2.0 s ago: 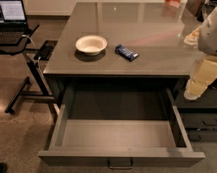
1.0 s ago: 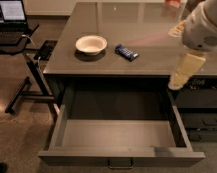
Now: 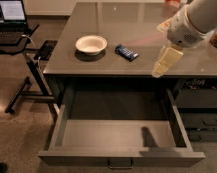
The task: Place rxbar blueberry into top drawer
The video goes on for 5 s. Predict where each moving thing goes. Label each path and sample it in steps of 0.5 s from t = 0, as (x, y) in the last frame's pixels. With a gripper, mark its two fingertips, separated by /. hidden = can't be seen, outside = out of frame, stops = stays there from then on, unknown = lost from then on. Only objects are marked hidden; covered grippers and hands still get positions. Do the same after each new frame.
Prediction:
robot gripper: (155, 74)/(159, 28) (148, 69)/(157, 29) (142, 66)/(155, 32) (140, 64)/(152, 32) (134, 62)/(147, 32) (125, 60)/(141, 35) (121, 61)/(138, 40) (119, 62)/(136, 43) (119, 62)/(135, 44) (118, 61)/(133, 46) (120, 58)/(129, 49)

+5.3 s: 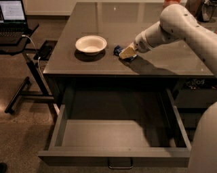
blue RXBAR blueberry bar: (125, 54) (127, 54) (133, 55) (141, 59) (151, 70) (150, 91) (147, 111) (140, 111) (136, 113) (134, 114) (133, 115)
robot gripper: (121, 56)/(126, 50) (123, 57)/(128, 51) (128, 57)/(133, 51) (138, 61)/(142, 55) (147, 73)/(151, 66) (146, 94)/(150, 86) (142, 114)/(146, 106) (135, 114)/(140, 107) (132, 116)/(136, 108) (129, 117)/(135, 110) (128, 118)/(135, 110)

